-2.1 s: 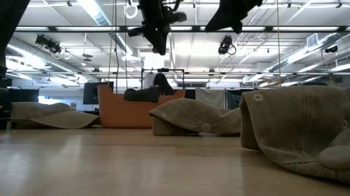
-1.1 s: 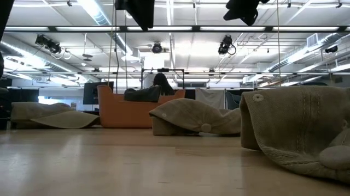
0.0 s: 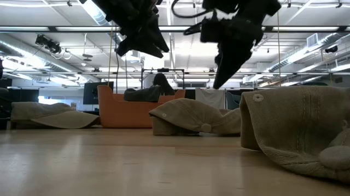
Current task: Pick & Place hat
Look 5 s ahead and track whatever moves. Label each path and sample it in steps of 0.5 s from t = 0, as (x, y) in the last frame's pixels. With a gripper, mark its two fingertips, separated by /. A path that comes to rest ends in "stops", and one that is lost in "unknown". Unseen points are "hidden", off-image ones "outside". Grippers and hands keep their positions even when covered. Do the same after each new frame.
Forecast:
tan baseball cap: (200, 117) (201, 118) (203, 120) (229, 100) (268, 69) (280, 68) (271, 81) (266, 90) (260, 94) hidden hidden
teal plastic bin: (273, 108) (273, 108) (273, 108) (273, 108) (273, 108) (273, 108) (273, 108) (269, 108) (262, 108) stops
robot's left gripper: (163, 57)/(168, 51) (162, 58)/(167, 52) (162, 58)/(167, 52) (162, 58)/(166, 53) (162, 58)/(167, 52) (162, 58)/(167, 52) (162, 58)/(167, 52) (162, 58)/(167, 52) (162, 58)/(167, 52) (162, 58)/(167, 52) (143, 49)/(149, 44)
robot's right gripper: (215, 87)/(213, 90) (192, 98)/(188, 97) (195, 117)/(193, 115) (209, 100)/(208, 100) (248, 56)/(248, 56) (262, 62)/(262, 62) (255, 81)/(255, 81) (248, 97)/(248, 97) (244, 98)/(241, 97) (253, 92)/(249, 89) (261, 63)/(259, 63)

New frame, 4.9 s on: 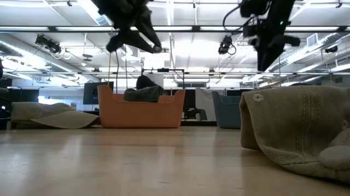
tan baseball cap: (54, 115) (54, 115) (54, 115) (54, 116) (54, 116) (54, 117) (58, 115) (88, 90) (117, 65) (145, 44) (159, 47)
robot's left gripper: (155, 52)/(161, 46) (104, 64)/(111, 61) (77, 70)/(90, 68) (68, 92)/(85, 91) (63, 106)/(80, 105) (58, 96)/(73, 100) (57, 113)/(72, 115) (82, 95)/(82, 95) (100, 38)/(100, 37) (137, 34)/(137, 34) (165, 37)/(165, 37)
robot's right gripper: (262, 71)/(259, 70) (251, 52)/(249, 53) (247, 49)/(245, 50) (247, 49)/(245, 50) (247, 48)/(244, 50) (247, 48)/(244, 50) (247, 48)/(244, 50) (247, 48)/(244, 50) (236, 33)/(232, 37) outside (185, 32)/(178, 37)

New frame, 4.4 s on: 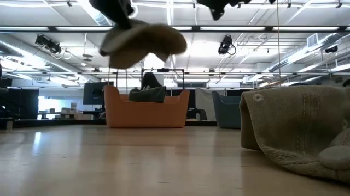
tan baseball cap: (143, 44) (157, 47) (171, 49) (181, 48) (179, 52) (198, 76) (215, 68) (257, 63) (263, 74) (259, 88) (258, 94)
robot's left gripper: (130, 29)/(130, 29) (163, 39)/(163, 39) (161, 38)/(161, 38) (170, 30)/(169, 30) (171, 32)/(171, 32) (171, 35)/(172, 31) (166, 43)/(174, 36) stops
robot's right gripper: outside (186, 26)/(180, 32) (176, 28)/(170, 31) (179, 30)/(173, 34) (184, 41)/(184, 41) (198, 62)/(198, 62) (203, 54)/(203, 54) (247, 50)/(247, 50) (253, 70)/(254, 70) (237, 94)/(238, 94) (233, 92)/(238, 92)

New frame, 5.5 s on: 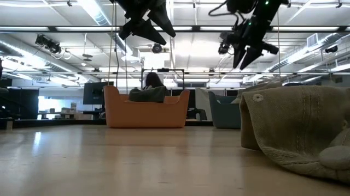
tan baseball cap: (300, 132) (300, 132) (300, 132) (300, 132) (300, 132) (300, 132) (300, 132) (307, 134) (328, 56) (321, 14) (299, 14)
robot's left gripper: (166, 44)/(175, 36) (166, 44)/(175, 36) (166, 44)/(175, 36) (166, 44)/(175, 36) (167, 44)/(175, 35) (165, 45)/(173, 37) (161, 49)/(169, 41) stops
robot's right gripper: (234, 67)/(240, 69) (237, 37)/(241, 42) outside outside outside/(316, 12) (338, 81)/(308, 92) outside/(325, 101) outside/(346, 131) outside outside outside

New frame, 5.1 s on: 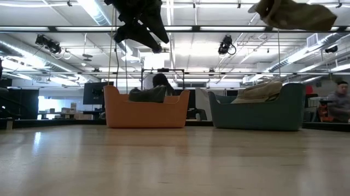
tan baseball cap: (258, 94) (258, 94) (258, 97) (258, 99) (259, 101) (259, 101) (259, 101) (259, 101) hidden hidden hidden
tan baseball cap: (295, 14) (285, 50) (283, 64) (280, 77) (277, 90) (276, 90) (276, 90) (276, 90) (263, 93) (250, 95) (239, 97)
teal plastic bin: (257, 108) (257, 108) (257, 108) (257, 108) (257, 108) (257, 108) (257, 108) (257, 108) (250, 109) (243, 109) (237, 109)
robot's right gripper: (267, 2)/(267, 2) (264, 43)/(264, 43) (259, 79)/(259, 79) (261, 94)/(256, 93) (262, 91)/(253, 88) (259, 71)/(255, 67) (269, 66)/(270, 63) (282, 87)/(281, 84) (265, 87)/(265, 87) (248, 82)/(248, 82) (258, 103)/(258, 103)

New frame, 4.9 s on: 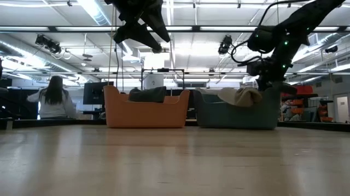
tan baseball cap: (240, 97) (235, 96) (235, 96) (235, 97) (240, 96) (245, 96) (248, 95) stops
robot's left gripper: (160, 50)/(169, 41) (161, 49)/(169, 41) (162, 48)/(171, 39) (162, 48)/(171, 40) (162, 48)/(171, 40) (162, 48)/(171, 40) (167, 40)/(174, 30) (143, 15)/(147, 5) (119, 34)/(120, 23) (106, 39)/(104, 29) (105, 40)/(104, 31)
robot's right gripper: (259, 105)/(259, 105) (258, 88)/(256, 86) (243, 71)/(243, 72) (244, 95)/(244, 95) (246, 90)/(246, 90) (252, 105)/(252, 105) (266, 69)/(266, 69) (275, 6)/(275, 6) outside outside outside

